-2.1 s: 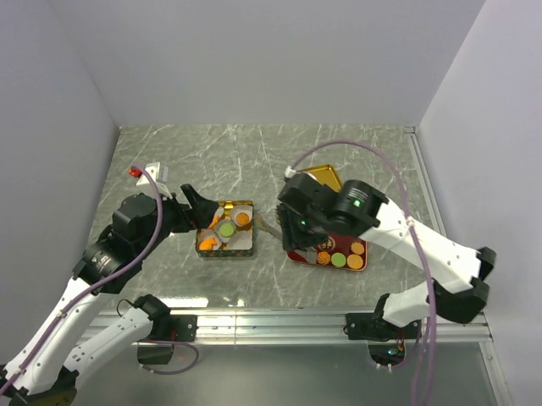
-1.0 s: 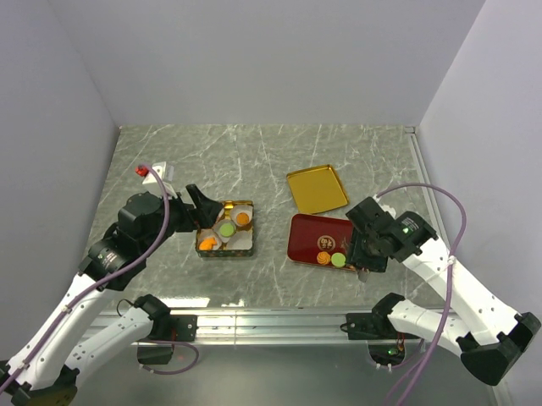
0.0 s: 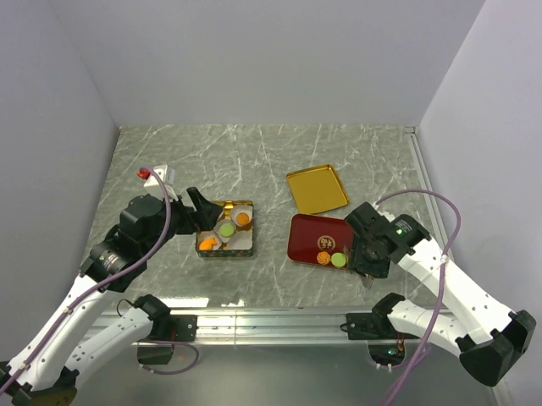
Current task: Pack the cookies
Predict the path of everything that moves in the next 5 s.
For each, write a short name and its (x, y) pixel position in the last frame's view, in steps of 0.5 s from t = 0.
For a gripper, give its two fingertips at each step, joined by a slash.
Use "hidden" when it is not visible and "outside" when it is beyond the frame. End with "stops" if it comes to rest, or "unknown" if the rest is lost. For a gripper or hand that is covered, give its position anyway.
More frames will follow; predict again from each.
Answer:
round orange cookie: hidden (357, 248) (347, 238) (312, 222) (256, 213) (239, 225) (239, 227) (237, 238) stops
metal tongs: (362, 261) (361, 263) (354, 252) (324, 234) (271, 225) (254, 233) (253, 233) (258, 230) (276, 206) (331, 177) (379, 165)
robot's left gripper: (194, 209)/(221, 206) (193, 209)/(221, 206) (193, 209)/(221, 206) (191, 209)/(218, 206) (186, 210)/(214, 206) (184, 209)/(213, 206) (183, 209)/(212, 205) (184, 209)/(212, 205) (184, 209)/(212, 205) (183, 207)/(212, 203) (184, 199)/(214, 196)
robot's right gripper: (353, 271)/(370, 275) (355, 272)/(368, 275) (354, 267)/(365, 269) (329, 232)/(340, 234) (272, 233)/(282, 231) (256, 245)/(266, 243) (255, 247)/(265, 244) (254, 247)/(269, 243) (264, 219)/(279, 216) (328, 187)/(343, 188) (375, 177)/(388, 182)

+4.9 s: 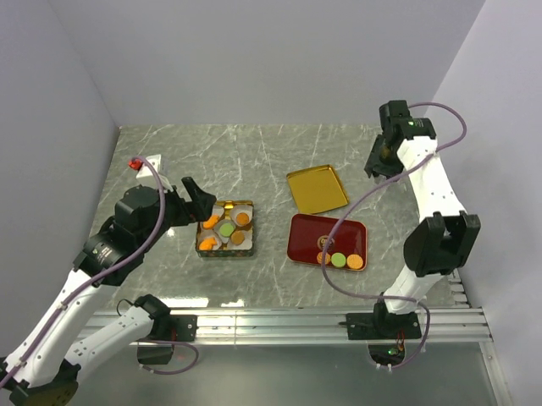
green Santa lid with gold inside: (318, 189) (318, 189) (318, 189) (318, 189) (318, 189) (318, 189) (318, 184) (314, 165) (303, 143) (270, 160) (253, 164)
metal tongs: (378, 164) (391, 171) (388, 179) (385, 186) (382, 193) stops
robot's left gripper: (185, 200)/(214, 196) (180, 201)/(210, 196) (179, 207)/(208, 200) (183, 210)/(210, 203) (182, 214)/(209, 206) (180, 219)/(204, 210) (180, 220)/(205, 210) (187, 213)/(213, 204) (204, 195)/(232, 190) (216, 183)/(242, 181) (220, 185)/(241, 183)
robot's right gripper: (372, 177)/(386, 182) (383, 182)/(394, 187) (371, 204)/(385, 211) (370, 198)/(389, 207) (345, 172)/(361, 177) (341, 190)/(353, 193) (340, 195)/(343, 196) (343, 185)/(343, 185) (332, 161)/(332, 161) (301, 180)/(301, 180) (286, 186)/(286, 186)

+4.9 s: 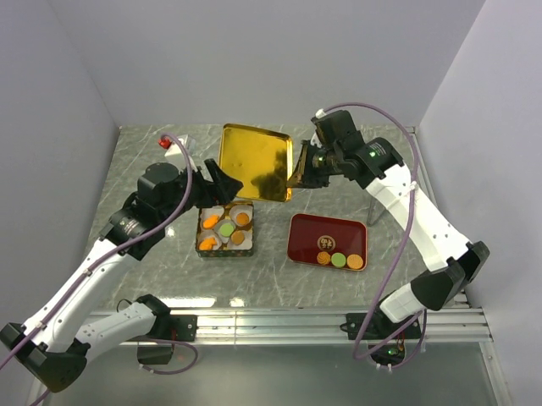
green Santa lid with gold inside: (255, 163) (241, 169) (232, 173) (229, 179) (226, 179) (218, 177) (217, 168) (258, 180) (300, 193) (320, 205) (322, 213)
round orange cookie: (238, 238) (238, 238) (238, 238) (238, 238) (238, 238) (238, 238) (238, 238) (238, 238) (238, 238) (238, 236) (239, 226)
robot's left gripper: (219, 185)/(241, 183) (231, 180)/(233, 180) (215, 185)/(218, 185) (212, 189)/(215, 191) (212, 190)/(215, 192) (205, 191)/(208, 193) (195, 185)/(221, 205) (196, 203)/(228, 222) (188, 221)/(214, 221) (190, 228)/(205, 225) (198, 233)/(198, 233)
robot's right gripper: (288, 185)/(288, 185) (274, 190)/(276, 191) (263, 163)/(288, 170) (238, 136)/(256, 156) (223, 147)/(240, 168) (226, 163)/(228, 165) (229, 164)/(230, 166) (287, 153)/(288, 154) (323, 176)/(324, 177) (327, 200)/(328, 201) (330, 210)/(332, 211)

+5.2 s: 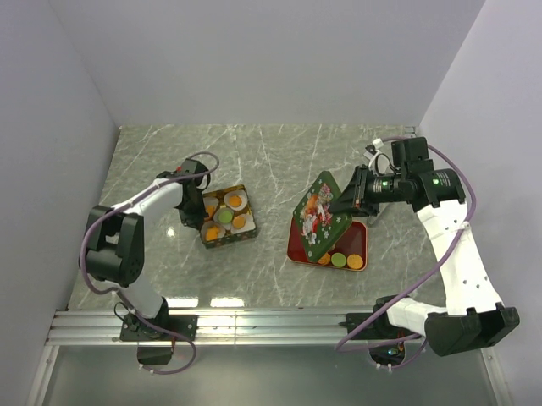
green square cookie tin: (226, 217) (236, 196) (241, 188) (241, 188) (241, 188) (241, 188) (242, 188) (245, 188) (249, 187) stops
green Santa lid with gold inside: (323, 217) (313, 201) (291, 172) (264, 161) (233, 165) (232, 173) (236, 178) (242, 179) (247, 180) stops
round orange cookie: (239, 222) (248, 201) (254, 193) (254, 193) (254, 193) (254, 193) (255, 193) (257, 193) hidden hidden hidden
robot's left gripper: (200, 228)/(200, 228) (213, 202)/(214, 202) (212, 203)/(231, 197) (189, 191)/(204, 176) (202, 192)/(210, 178) (207, 194)/(213, 181) (215, 195)/(221, 184) (216, 186)/(224, 177) (222, 186)/(230, 177) (222, 186)/(230, 177) (221, 179)/(229, 170)
robot's right gripper: (329, 211)/(330, 212) (325, 196)/(327, 197) (304, 161)/(305, 163) (267, 157)/(267, 158) (243, 161)/(243, 163) (243, 167)/(243, 168) (248, 172)/(248, 174) (257, 177)/(260, 185) (263, 174)/(270, 187) (279, 184)/(292, 196) (289, 190)/(296, 197)

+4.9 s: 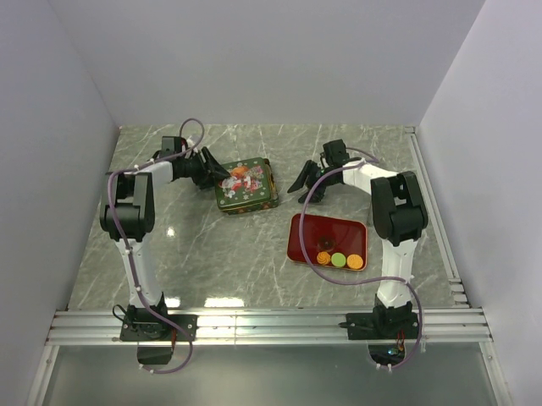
robot's left gripper: (221, 183)/(230, 175) (223, 177)/(233, 168) (221, 179)/(234, 168) (221, 179)/(235, 169) (221, 180)/(236, 169) (222, 180)/(237, 169) (222, 180)/(237, 169) (222, 180)/(237, 169) (223, 181)/(237, 170) (219, 182)/(235, 171) (195, 187)/(214, 172)
robot's right gripper: (288, 192)/(298, 200) (281, 186)/(288, 192) (273, 191)/(279, 196) (270, 194)/(275, 200) (275, 194)/(283, 202) (295, 191)/(303, 199) (285, 170)/(289, 175) (252, 166)/(254, 169) (254, 194)/(256, 195) (256, 197)/(257, 198) (259, 199)/(259, 200)

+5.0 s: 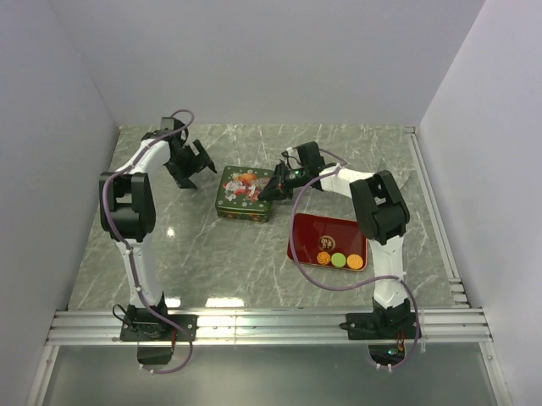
robot's left gripper: (197, 187)/(216, 173) (182, 180)/(201, 164) (180, 175)/(199, 158) (174, 160)/(194, 144) (155, 140)/(179, 125) (130, 150)/(160, 135) (140, 203)/(168, 192) (147, 208)/(175, 199) (151, 198)/(178, 192) stops
robot's right gripper: (259, 199)/(259, 200) (259, 197)/(263, 201) (257, 179)/(264, 185) (269, 161)/(278, 166) (303, 178)/(315, 176) (336, 192)/(359, 187) (345, 210)/(370, 205) (340, 211)/(365, 209) (343, 198)/(372, 200) (350, 204)/(378, 205) (361, 193)/(388, 198)

